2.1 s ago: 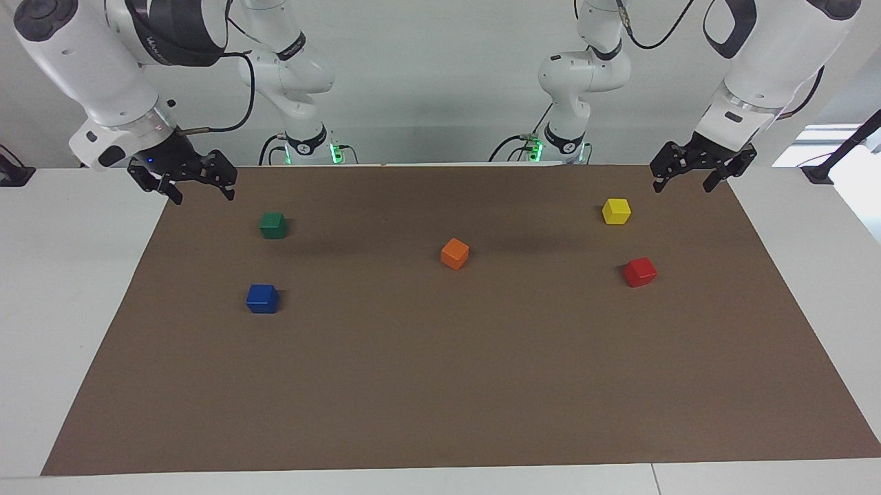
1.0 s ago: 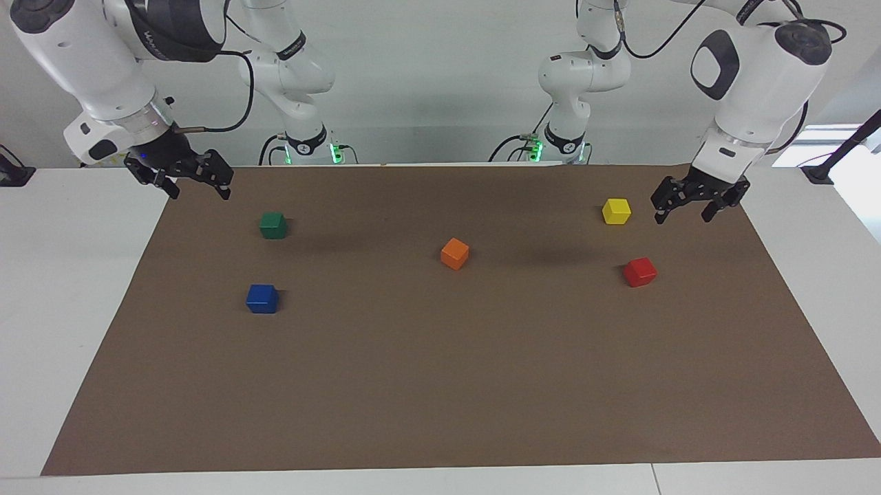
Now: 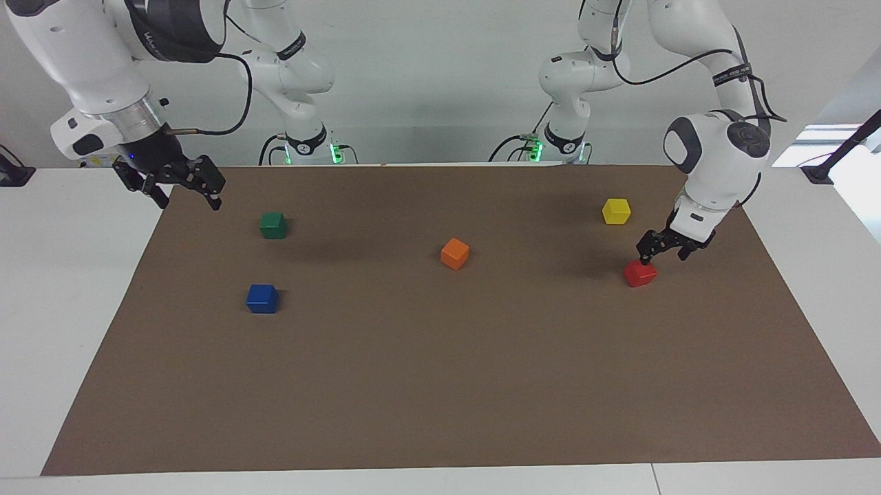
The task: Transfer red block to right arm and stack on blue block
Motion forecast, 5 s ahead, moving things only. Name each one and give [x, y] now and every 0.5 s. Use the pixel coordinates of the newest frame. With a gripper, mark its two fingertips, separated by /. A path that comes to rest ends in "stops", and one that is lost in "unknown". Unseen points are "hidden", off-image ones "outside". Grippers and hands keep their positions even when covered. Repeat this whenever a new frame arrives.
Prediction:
red block: [640, 272] [640, 272] [640, 272] [640, 272] [644, 266] [587, 238] [498, 187] [450, 180] [428, 183] [408, 197] [394, 201]
robot's left gripper: [648, 263]/[683, 257] [637, 270]/[671, 264] [628, 275]/[661, 269] [624, 281]/[655, 275] [638, 273]/[657, 268] [565, 244]/[571, 230] [487, 198]/[487, 182] [435, 193]/[433, 176] [418, 200]/[412, 183] [407, 219]/[400, 202] [391, 221]/[386, 205]
robot's right gripper: [166, 204]/[215, 206] [165, 204]/[215, 206] [170, 205]/[218, 207] [183, 206]/[230, 208] [186, 211]/[233, 211] [224, 246]/[254, 227] [284, 241]/[290, 210] [331, 236]/[309, 204] [374, 235]/[346, 204] [384, 238]/[358, 207] [409, 248]/[389, 217]

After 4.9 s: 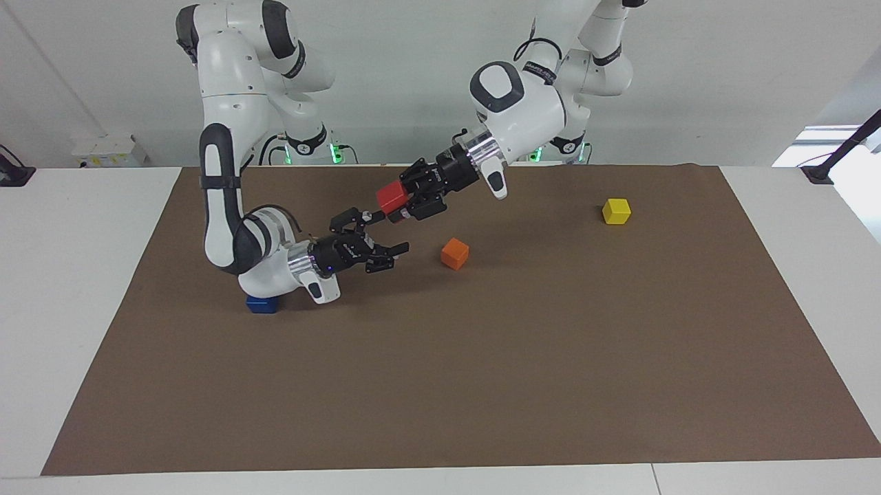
red block: [392, 198] [399, 209] [412, 221] [403, 230] [398, 237] [398, 239] [401, 246] [397, 251] [379, 260] [334, 268] [276, 277]
robot's left gripper: [389, 218]/[384, 202] [396, 229]/[392, 212] [409, 241]/[405, 222] [402, 251]/[398, 233] [394, 255]/[390, 238] [395, 257]/[391, 239] [404, 263]/[396, 233] [451, 283]/[442, 250] [533, 295]/[530, 265] [582, 272]/[600, 252] [617, 227]/[648, 213]
robot's right gripper: [407, 245]/[386, 215] [408, 249]/[387, 219] [409, 248]/[388, 218] [410, 248]/[389, 219] [420, 249]/[403, 222] [421, 245]/[410, 227] [421, 250]/[411, 232] [419, 253]/[410, 234] [406, 263]/[401, 246] [355, 275]/[359, 263] [282, 287]/[299, 282]

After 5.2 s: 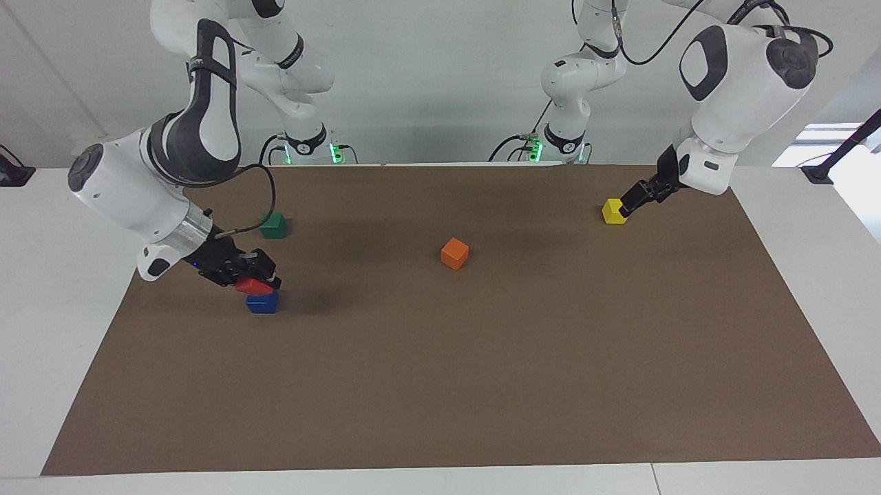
red block: [255, 281] [236, 294] [236, 298] [248, 297] stops
robot's left gripper: [626, 213]/[658, 199] [655, 198]/[695, 186] [667, 195]/[709, 186] [648, 204]/[691, 198] [640, 207]/[684, 201] [649, 208]/[695, 206] [656, 210]/[702, 207] stops
robot's right gripper: [257, 289]/[278, 286] [228, 300]/[253, 300] [229, 305]/[254, 304] [240, 305]/[265, 304] [244, 304]/[269, 303] [238, 301]/[262, 302] [241, 300]/[265, 302] [241, 299]/[265, 302] [232, 296]/[272, 300] [231, 284]/[273, 288] [208, 240]/[255, 245]

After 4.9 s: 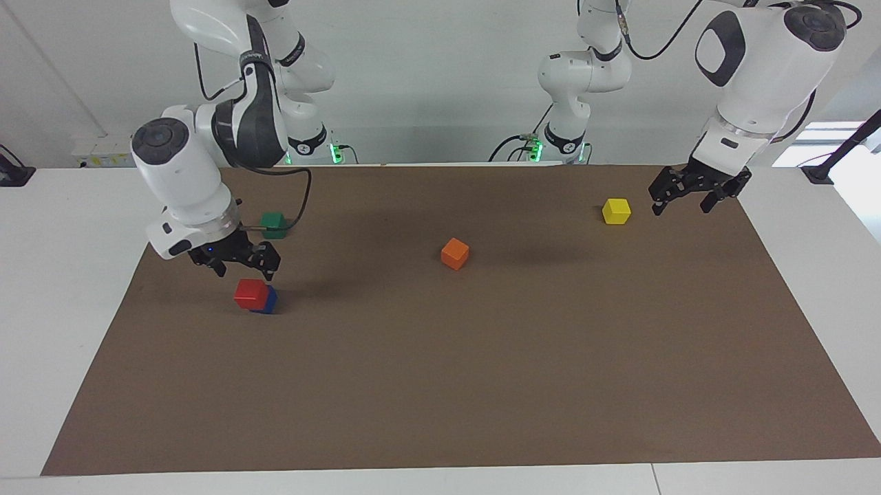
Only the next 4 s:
robot's right gripper: [215, 257]/[261, 262] [199, 192]/[249, 196] [203, 180]/[251, 180] [194, 180]/[242, 180] [187, 181]/[236, 183] stops

